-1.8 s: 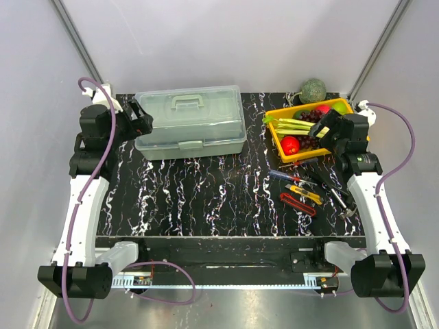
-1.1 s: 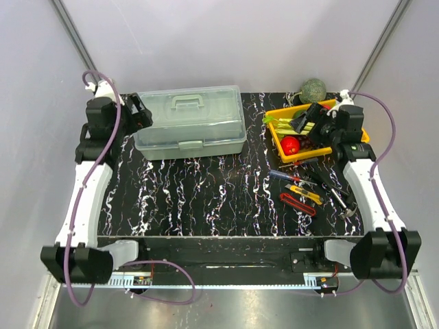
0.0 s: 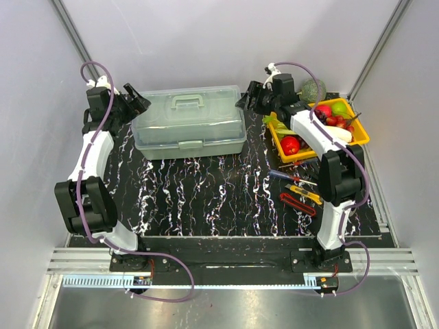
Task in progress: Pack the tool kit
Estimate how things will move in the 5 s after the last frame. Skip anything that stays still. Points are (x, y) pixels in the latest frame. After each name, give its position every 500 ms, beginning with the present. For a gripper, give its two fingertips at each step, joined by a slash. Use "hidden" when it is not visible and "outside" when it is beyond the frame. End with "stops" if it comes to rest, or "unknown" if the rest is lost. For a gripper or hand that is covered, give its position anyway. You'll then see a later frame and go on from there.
green toolbox with clear lid: (190, 123) (190, 126) (191, 135) (194, 137) (195, 137) (199, 137) (206, 135) (211, 132) (211, 132) (213, 132) (216, 130)
robot's left gripper: (133, 113)/(150, 102) (136, 110)/(152, 101) (140, 108)/(157, 100) (122, 111)/(142, 98) (129, 161)/(143, 147) (150, 154)/(163, 144) (169, 145)/(182, 136) (174, 147)/(179, 132) (183, 149)/(179, 134) (185, 141)/(181, 126) (189, 141)/(185, 128)
robot's right gripper: (237, 106)/(250, 108) (231, 112)/(243, 114) (228, 139)/(244, 142) (240, 122)/(264, 123) (257, 105)/(267, 107) (245, 120)/(255, 121) (249, 143)/(264, 146) (245, 114)/(263, 119) (238, 116)/(255, 121) (232, 123)/(248, 127) (230, 130)/(245, 133)

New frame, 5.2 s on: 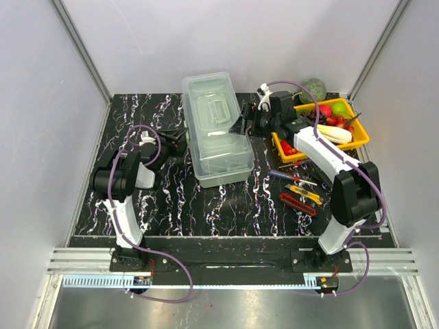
green toolbox with clear lid: (217, 130) (218, 130) (218, 130) (218, 130) (218, 130) (216, 129) (214, 129) (212, 129) (210, 130) (208, 131) (207, 131)
robot's left gripper: (189, 139)/(187, 128) (190, 137)/(188, 128) (189, 137)/(188, 128) (186, 137)/(188, 128) (187, 138)/(187, 128) (184, 138)/(183, 128) (184, 137)/(183, 128) (180, 136)/(181, 126) (178, 136)/(180, 126) (176, 141)/(174, 131) (175, 154)/(171, 139)

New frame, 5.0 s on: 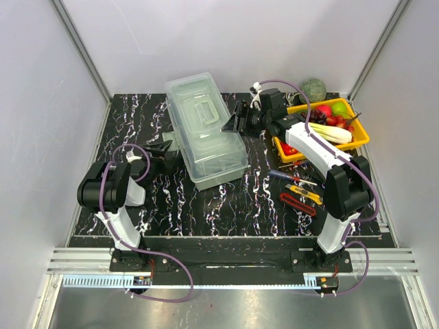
green toolbox with clear lid: (206, 131) (206, 131) (209, 132) (209, 133) (209, 135) (209, 135) (210, 134) (213, 132) (217, 130) stops
robot's left gripper: (175, 156)/(171, 140) (156, 137)/(158, 119) (158, 127)/(170, 109) (194, 103)/(210, 91) (208, 112)/(222, 101) (211, 113)/(223, 107) (214, 111)/(226, 104) (222, 108)/(229, 100) (227, 105)/(233, 98) stops
robot's right gripper: (224, 131)/(238, 134) (225, 130)/(241, 134) (234, 130)/(252, 134) (240, 143)/(248, 144) (236, 154)/(244, 155) (240, 155)/(248, 155) (240, 155)/(249, 155) (240, 155)/(250, 155) (243, 143)/(255, 143) (237, 122)/(247, 125) (234, 115)/(244, 118)

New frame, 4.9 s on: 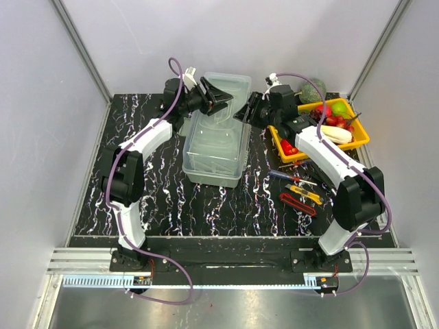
green toolbox with clear lid: (217, 130) (217, 130) (217, 130) (217, 129) (215, 129) (212, 127) (211, 125) (208, 124) (201, 123) (195, 124) (191, 124)
robot's left gripper: (228, 104)/(232, 96) (228, 104)/(232, 97) (227, 106)/(232, 98) (214, 102)/(220, 94) (172, 115)/(182, 106) (167, 154)/(177, 144) (170, 165)/(180, 156) (177, 161)/(179, 159) (163, 162)/(165, 160) (154, 163)/(156, 160) (147, 163)/(149, 161)
robot's right gripper: (235, 116)/(244, 119) (230, 113)/(238, 116) (226, 116)/(230, 118) (225, 115)/(225, 115) (223, 114)/(223, 114) (225, 109)/(225, 109) (228, 109)/(228, 109) (231, 109)/(231, 109) (234, 111)/(234, 111) (237, 114)/(237, 114) (244, 120)/(244, 120)

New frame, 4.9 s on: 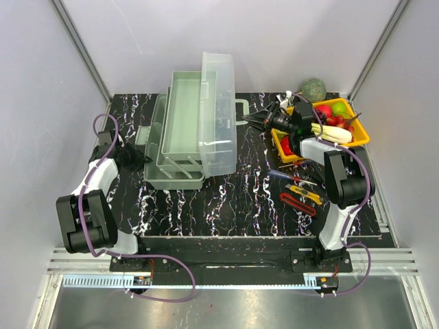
green toolbox with clear lid: (191, 124) (197, 123) (200, 124) stops
robot's left gripper: (148, 163)/(150, 161) (147, 163)/(149, 161) (146, 163)/(149, 160) (146, 163)/(148, 159) (145, 159)/(148, 156) (145, 159)/(148, 155) (145, 160)/(148, 155) (139, 156)/(149, 142) (143, 134)/(159, 124) (179, 135)/(193, 135) (177, 131)/(192, 133)
robot's right gripper: (243, 119)/(243, 119) (246, 122)/(247, 123) (249, 122)/(253, 131) (256, 120)/(263, 129) (259, 136)/(264, 143) (264, 148)/(270, 153) (280, 148)/(293, 158) (291, 168)/(307, 184) (290, 185)/(307, 203) (294, 203)/(303, 223) (301, 202)/(304, 222)

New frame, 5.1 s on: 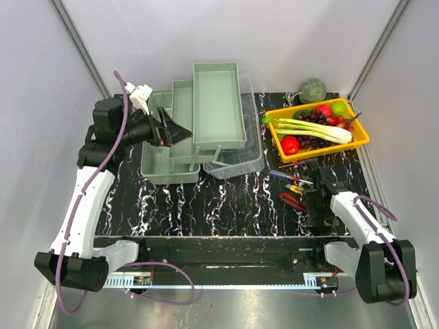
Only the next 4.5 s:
red utility knife: (298, 204) (298, 204) (297, 202) (303, 177) (291, 151) (286, 143) (271, 132) (220, 97) (219, 115) (227, 116)
robot's left gripper: (177, 131)/(192, 132) (174, 126)/(190, 127) (180, 125)/(195, 127) (230, 140)/(241, 152) (269, 141)/(284, 157) (274, 153)/(280, 160) (268, 147)/(272, 150) (217, 113)/(222, 112) (212, 121)/(222, 117) (205, 118)/(218, 113)
robot's right gripper: (304, 202)/(307, 222) (306, 207)/(307, 219) (307, 202)/(309, 209) (318, 169)/(321, 177) (297, 136)/(302, 141) (288, 133)/(292, 137) (292, 124)/(306, 136) (299, 137)/(314, 151) (298, 142)/(313, 157) (297, 143)/(312, 159)

